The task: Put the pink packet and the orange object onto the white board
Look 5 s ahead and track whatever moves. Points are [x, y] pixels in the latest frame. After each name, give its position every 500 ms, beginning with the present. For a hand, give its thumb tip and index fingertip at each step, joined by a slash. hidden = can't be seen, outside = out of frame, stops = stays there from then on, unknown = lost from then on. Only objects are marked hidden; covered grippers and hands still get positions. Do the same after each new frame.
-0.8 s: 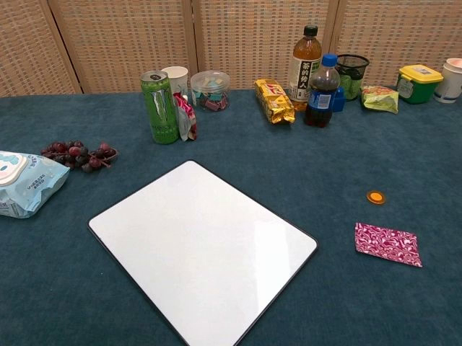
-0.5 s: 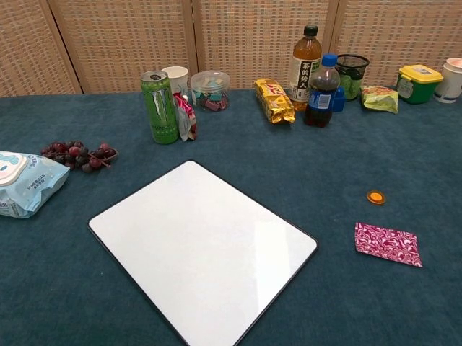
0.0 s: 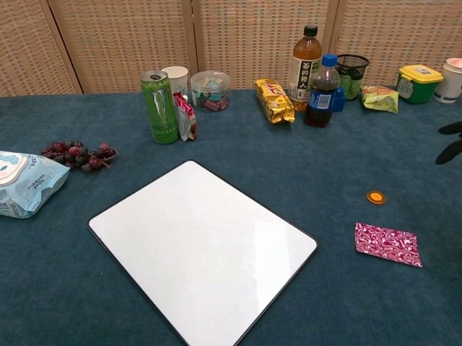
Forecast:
pink patterned packet: [387, 244] [387, 244] [387, 244] [387, 244] [360, 230] [290, 237] [238, 245] stops
right robot hand: [461, 220]/[437, 162] [414, 255]/[383, 200] [399, 267]/[372, 214] [397, 268]/[381, 227] [370, 250]/[360, 217] [304, 251]/[293, 217] [278, 237]/[262, 199] [349, 184]/[335, 155] [386, 195]/[376, 174] [383, 200]/[374, 180] [379, 204]/[372, 186]

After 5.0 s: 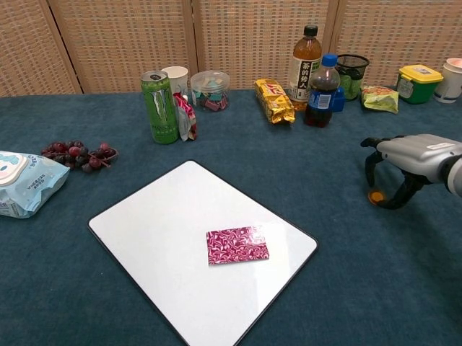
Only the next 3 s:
small orange disc: [376, 197] [377, 197] [374, 194] [359, 193] [291, 206] [246, 231] [245, 230]
right robot hand: [379, 204]/[372, 186] [373, 207]/[366, 190] [370, 203]/[365, 188] [354, 202]/[350, 187] [290, 217]/[283, 200] [244, 245]/[237, 226] [243, 244]/[236, 225]

